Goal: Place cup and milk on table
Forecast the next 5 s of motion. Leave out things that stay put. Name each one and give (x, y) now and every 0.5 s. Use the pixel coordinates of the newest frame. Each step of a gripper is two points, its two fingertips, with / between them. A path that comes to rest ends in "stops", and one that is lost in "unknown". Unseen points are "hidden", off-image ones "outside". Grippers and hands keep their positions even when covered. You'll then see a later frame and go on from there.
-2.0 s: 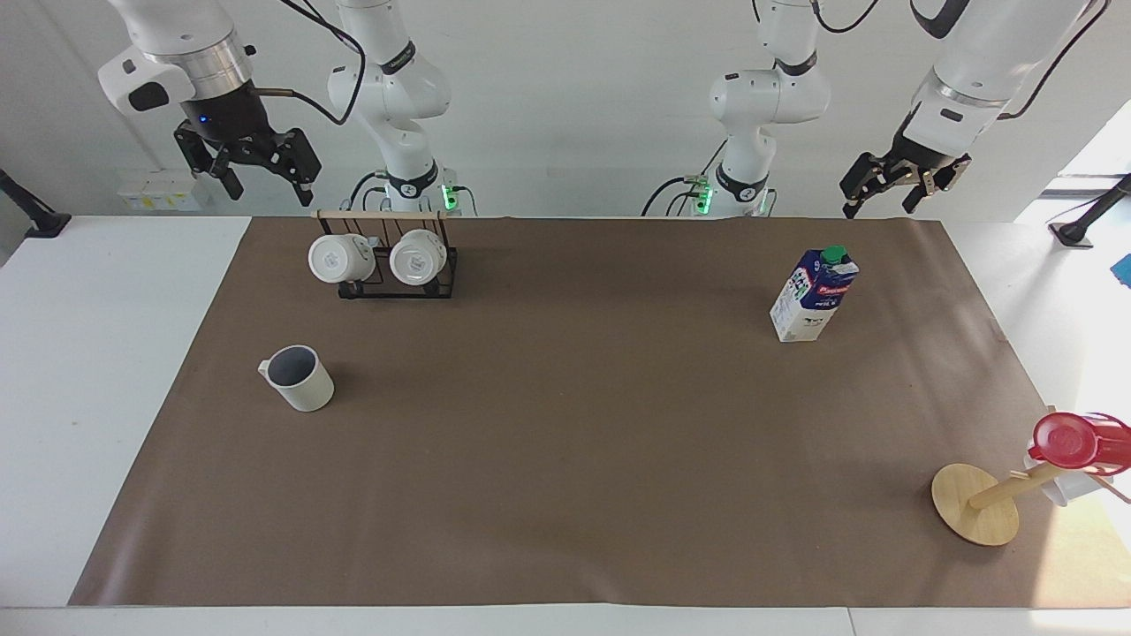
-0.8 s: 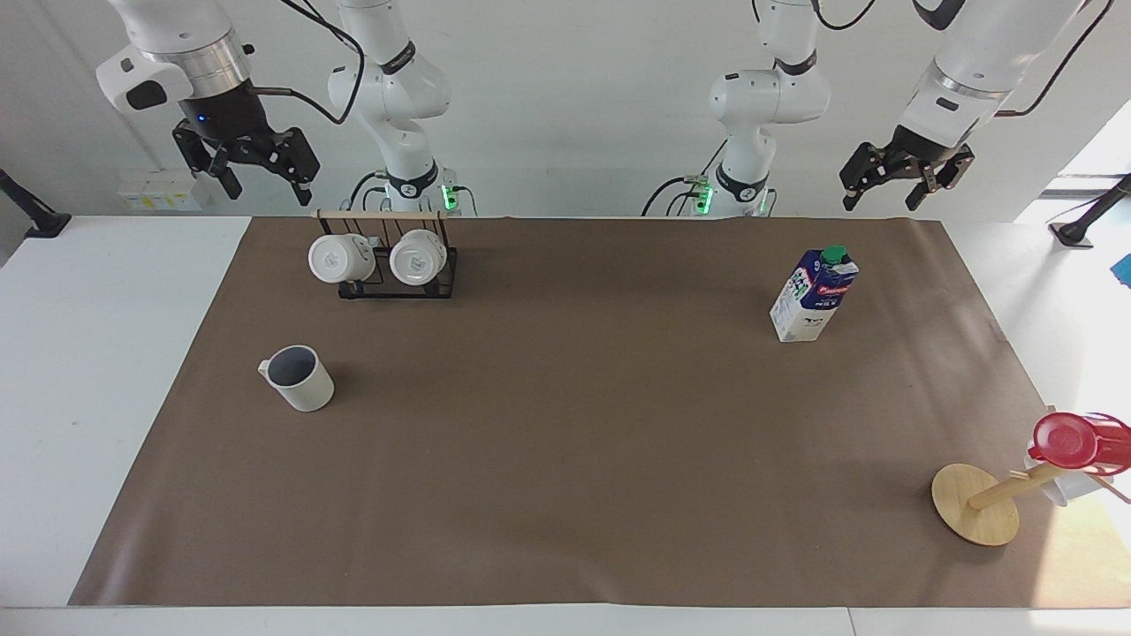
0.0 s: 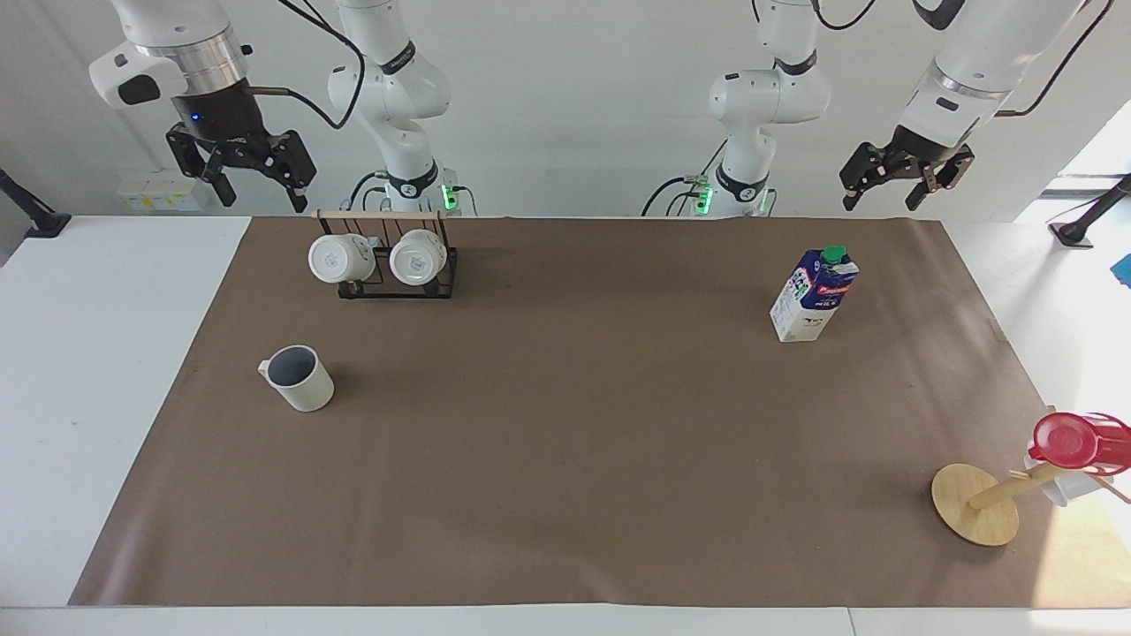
white mug with dark interior: (299, 378) (299, 378) (299, 378) (299, 378) (299, 378) (299, 378) (299, 378) (299, 378) (300, 378) (295, 380) (344, 374)
robot's left gripper: (851, 206)/(910, 205) (851, 206)/(910, 205) (854, 201)/(912, 200) (857, 200)/(913, 201) (839, 225)/(892, 226) (834, 233)/(886, 234) stops
robot's right gripper: (232, 202)/(299, 208) (231, 206)/(297, 212) (234, 219)/(299, 225) (235, 268)/(301, 273) (243, 318)/(305, 320) (275, 349)/(331, 349) (290, 364)/(343, 365) (305, 380)/(346, 380) (319, 383)/(330, 383) (315, 376)/(318, 376) (371, 369)/(374, 369)

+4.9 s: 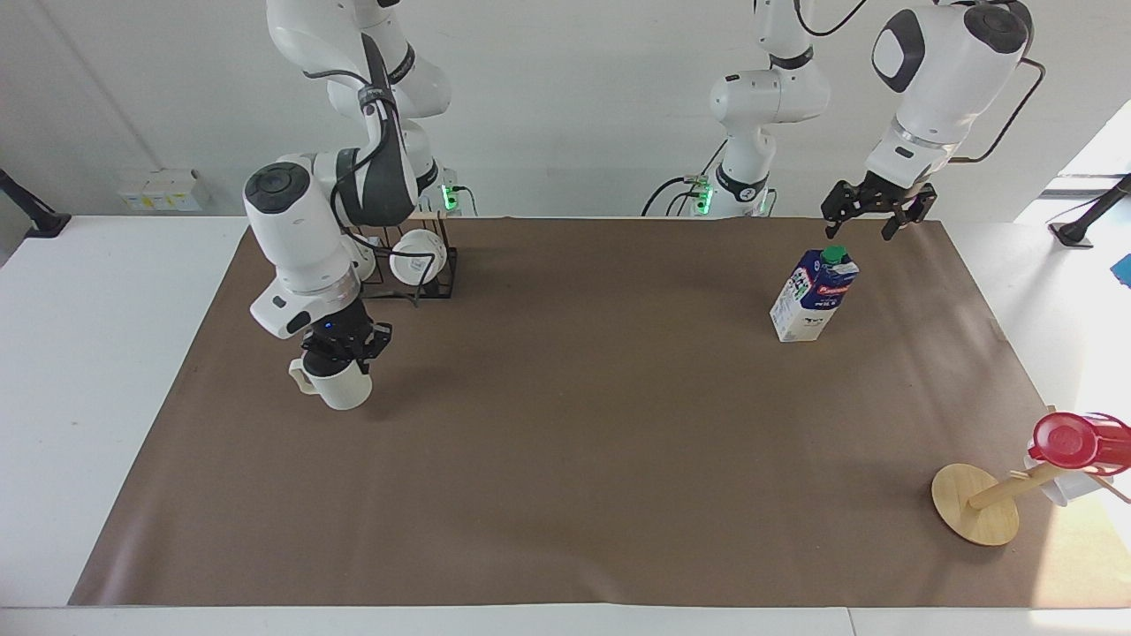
white mug with dark interior: (334, 376) (431, 353) (511, 335) (561, 327) (578, 324) stops
blue and white milk carton: (813, 295) (813, 295) (813, 295) (813, 295) (813, 295) (813, 295) (813, 295) (813, 295) (816, 295) (805, 295) (756, 295)
robot's left gripper: (833, 235)/(885, 236) (834, 236)/(886, 237) (830, 242)/(882, 243) (816, 253)/(866, 255) (814, 262)/(865, 264) (810, 271)/(860, 273) (810, 273)/(859, 275) (814, 276)/(849, 277) (816, 276)/(846, 277) (817, 273)/(845, 274) (755, 273)/(784, 272)
robot's right gripper: (363, 370)/(366, 370) (458, 348)/(460, 348) (536, 332)/(538, 332) (585, 329)/(588, 329) (602, 326)/(605, 327) (602, 330)/(605, 330) (596, 331)/(605, 332) (579, 322)/(625, 328) (495, 306)/(547, 320) (441, 311)/(493, 325) (364, 282)/(419, 295)

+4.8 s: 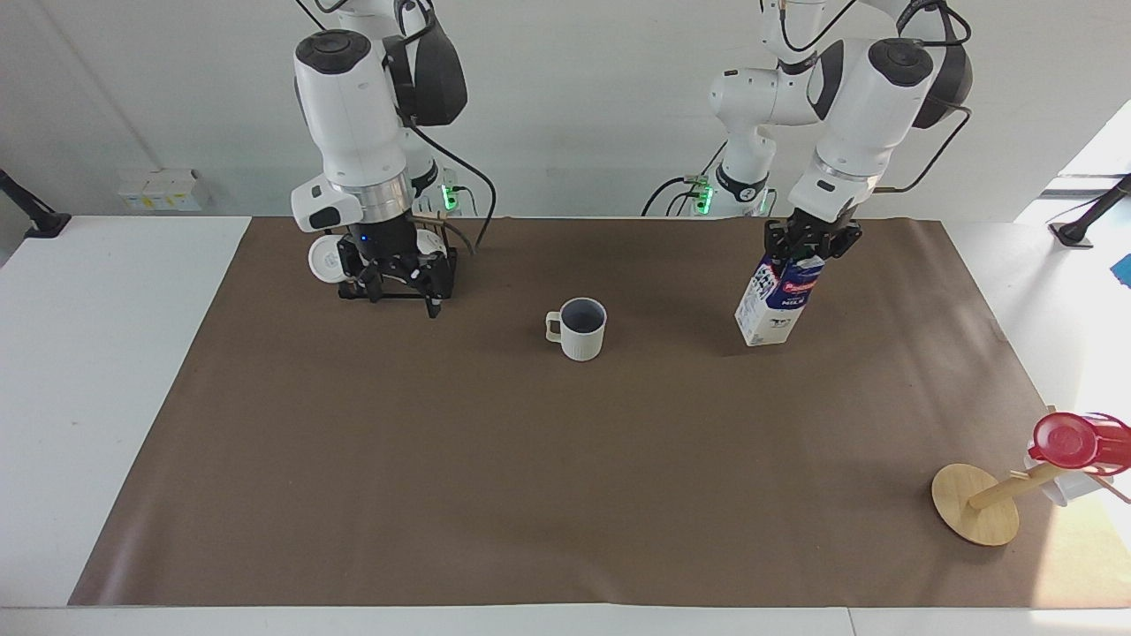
blue and white milk carton: (779, 297) (718, 292) (677, 305) (659, 318) stops
robot's left gripper: (780, 273)/(808, 272) (713, 265)/(741, 264) (669, 282)/(697, 280) (649, 302)/(677, 299) (646, 299)/(673, 297) (643, 296)/(671, 294) (642, 296)/(673, 294) (634, 293)/(683, 289) (677, 254)/(732, 249) (787, 243)/(846, 241) (821, 227)/(880, 225)
robot's right gripper: (379, 300)/(434, 314) (335, 263)/(392, 275) (311, 243)/(370, 254) (293, 219)/(351, 230) stops

